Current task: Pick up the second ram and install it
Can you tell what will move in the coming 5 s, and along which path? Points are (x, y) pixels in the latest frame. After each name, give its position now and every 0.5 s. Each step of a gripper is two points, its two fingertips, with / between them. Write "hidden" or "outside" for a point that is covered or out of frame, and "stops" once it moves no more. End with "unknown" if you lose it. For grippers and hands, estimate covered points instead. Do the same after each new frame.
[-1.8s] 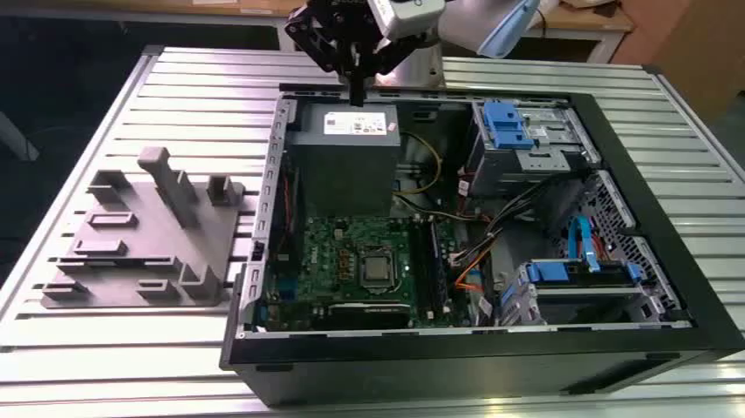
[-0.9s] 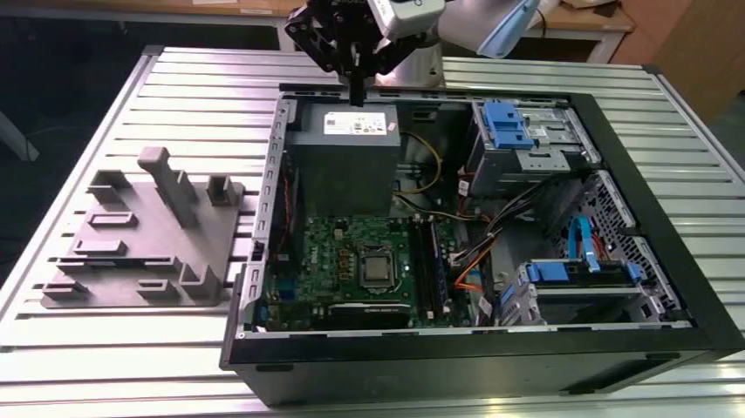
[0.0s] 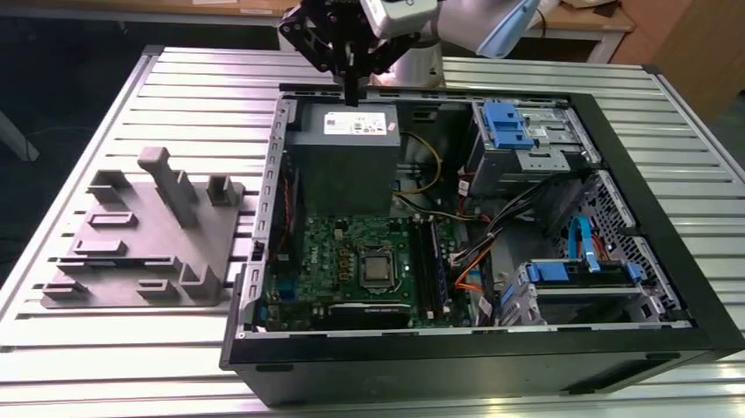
gripper: (352, 109)/(352, 109) (343, 109)/(343, 109) (334, 109)/(334, 109) (325, 110)/(325, 110) (314, 110)/(314, 110) (302, 110)/(302, 110) (290, 110)/(290, 110) (282, 110)/(282, 110) (274, 110)/(274, 110) (267, 110)/(267, 110) (261, 110)/(261, 110)

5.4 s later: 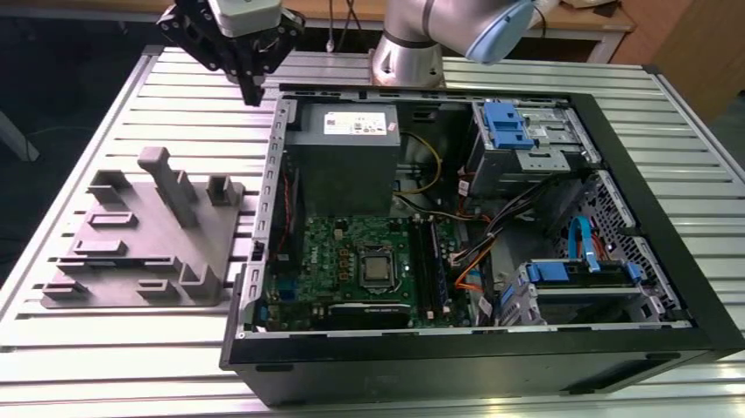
gripper: (255, 111)/(255, 111) (242, 112)/(242, 112) (228, 113)/(228, 113) (217, 115)/(217, 115) (206, 117)/(206, 117) (197, 119)/(197, 119) (189, 122)/(189, 122) (181, 128)/(181, 128) (173, 135)/(173, 135) (166, 142)/(166, 142) (157, 149)/(157, 149)

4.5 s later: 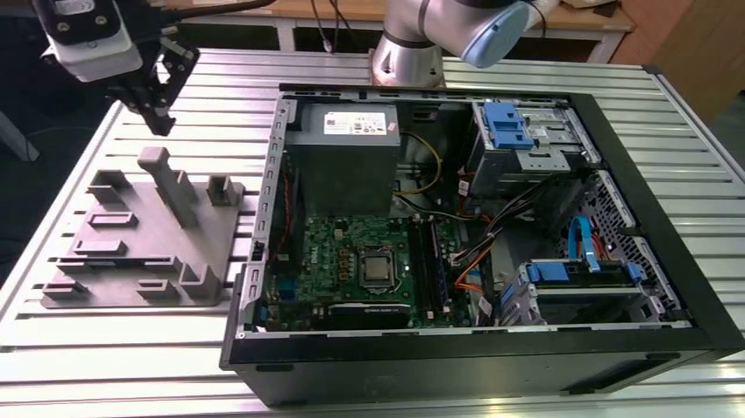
gripper: (166, 142)/(166, 142) (157, 149)/(157, 149) (147, 155)/(147, 155) (138, 161)/(138, 161) (128, 168)/(128, 168) (118, 174)/(118, 174) (109, 180)/(109, 180) (104, 187)/(104, 187) (102, 194)/(102, 194) (97, 201)/(97, 201) (95, 210)/(95, 210)

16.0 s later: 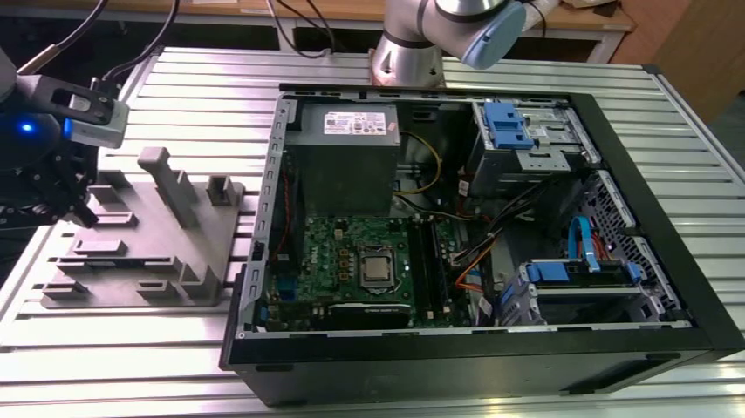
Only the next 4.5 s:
gripper: (91, 235)/(91, 235) (92, 237)/(92, 237) (94, 239)/(94, 239) (94, 240)/(94, 240) (96, 242)/(96, 242) (96, 243)/(96, 243) (97, 244)/(97, 244) (98, 248)/(98, 248) (100, 251)/(100, 251) (103, 255)/(103, 255)

